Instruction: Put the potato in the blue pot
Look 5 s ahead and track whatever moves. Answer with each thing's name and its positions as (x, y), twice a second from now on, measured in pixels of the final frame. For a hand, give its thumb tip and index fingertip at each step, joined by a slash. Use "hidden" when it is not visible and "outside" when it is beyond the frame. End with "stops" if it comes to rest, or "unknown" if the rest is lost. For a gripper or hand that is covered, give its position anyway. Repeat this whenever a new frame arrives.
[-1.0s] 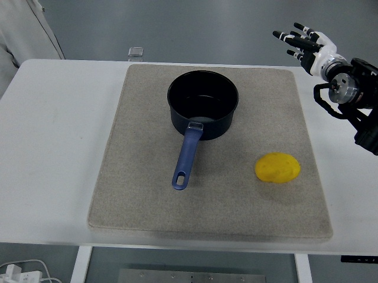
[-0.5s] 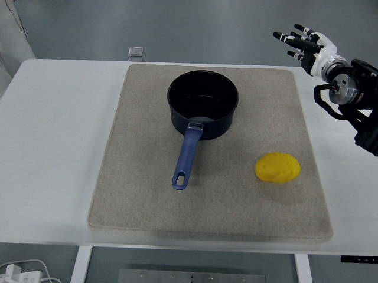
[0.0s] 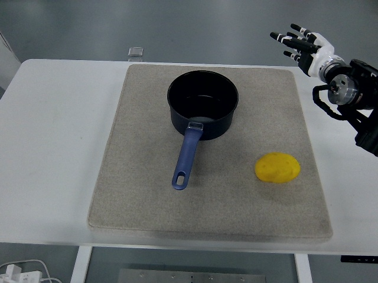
yellow potato: (278, 167) (278, 167) (278, 167) (278, 167) (278, 167) (278, 167) (279, 166) (280, 164) (283, 162) (285, 159) (298, 130)
white and black robot hand: (270, 34)/(291, 25) (268, 35)/(287, 20) (282, 57)/(296, 22) (286, 126)/(285, 82) (286, 171)/(276, 124) (280, 184)/(268, 145) (278, 183)/(267, 150) (279, 182)/(269, 149) (281, 179)/(271, 146) (283, 176)/(274, 144) (296, 148)/(287, 115)

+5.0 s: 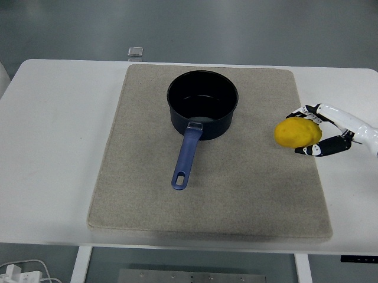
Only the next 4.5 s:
yellow potato: (298, 133) (315, 67) (256, 56) (200, 65) (196, 77) (198, 82) (198, 82) (194, 104) stops
white and black robot hand: (295, 150)/(286, 117) (310, 88)/(303, 51) (253, 76)/(245, 39) (199, 83)/(190, 50) (195, 94)/(185, 62) (197, 98)/(188, 67) (197, 98)/(187, 59) (197, 94)/(188, 48) (226, 55)/(237, 19) (263, 40)/(285, 19)

